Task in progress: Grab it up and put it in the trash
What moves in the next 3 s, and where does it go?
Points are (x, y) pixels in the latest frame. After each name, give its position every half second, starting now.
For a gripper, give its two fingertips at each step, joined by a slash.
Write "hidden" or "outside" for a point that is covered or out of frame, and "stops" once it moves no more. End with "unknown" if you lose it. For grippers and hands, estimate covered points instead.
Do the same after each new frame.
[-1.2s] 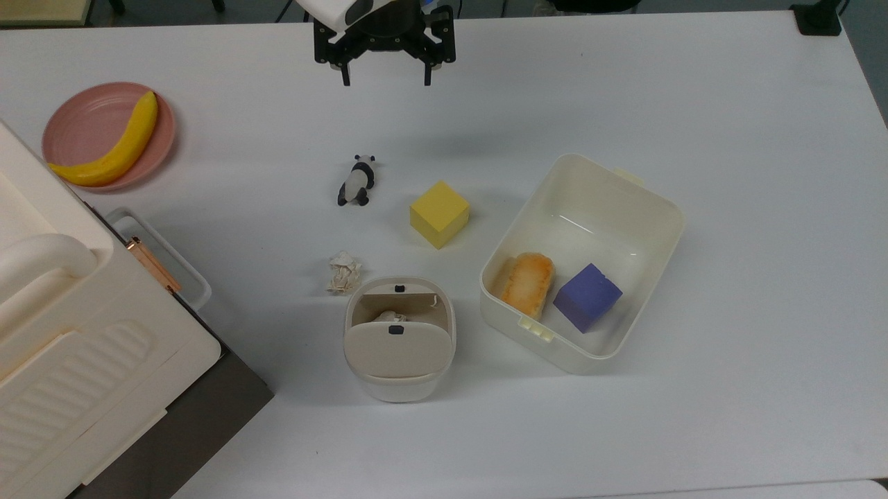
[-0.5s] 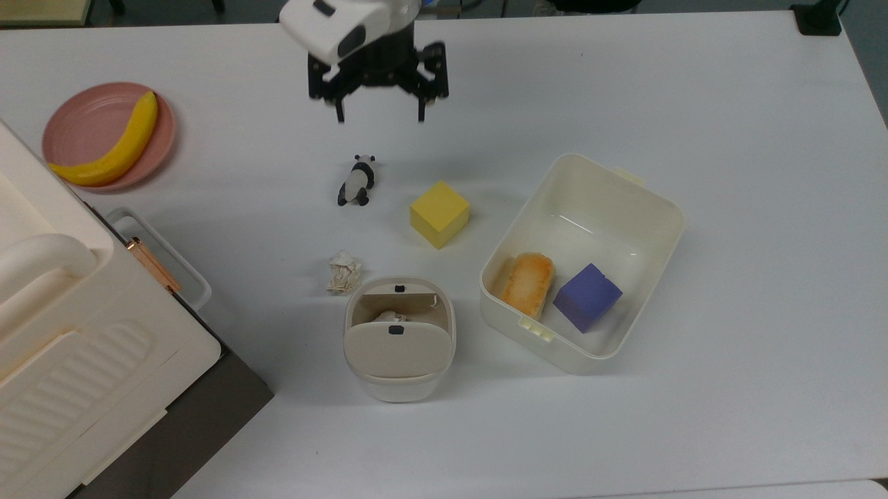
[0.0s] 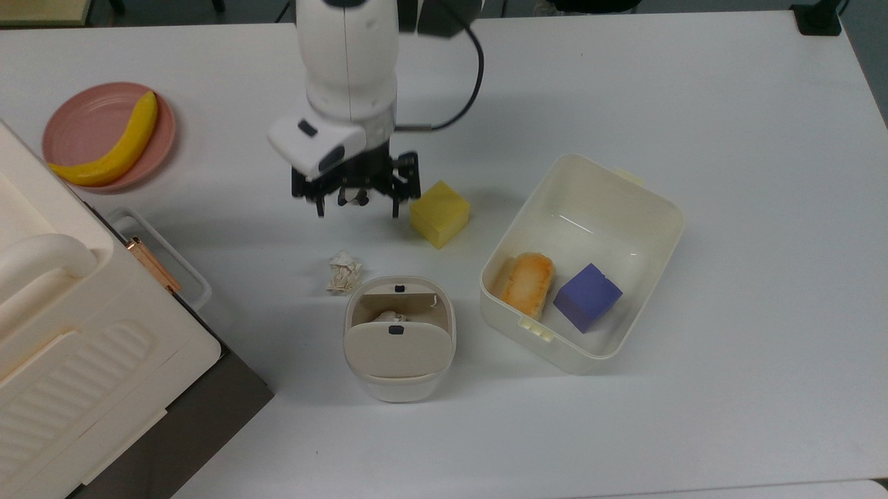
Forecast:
crumpled white paper ball: (344, 274) (344, 274) (338, 272) (349, 247) (373, 264) (386, 304) hidden
gripper: (325, 211)/(393, 212) (321, 264)/(379, 263) (331, 273)/(349, 273) (349, 234)/(353, 234) (372, 251)/(376, 251) (384, 307)/(409, 308) (359, 260)/(434, 262)

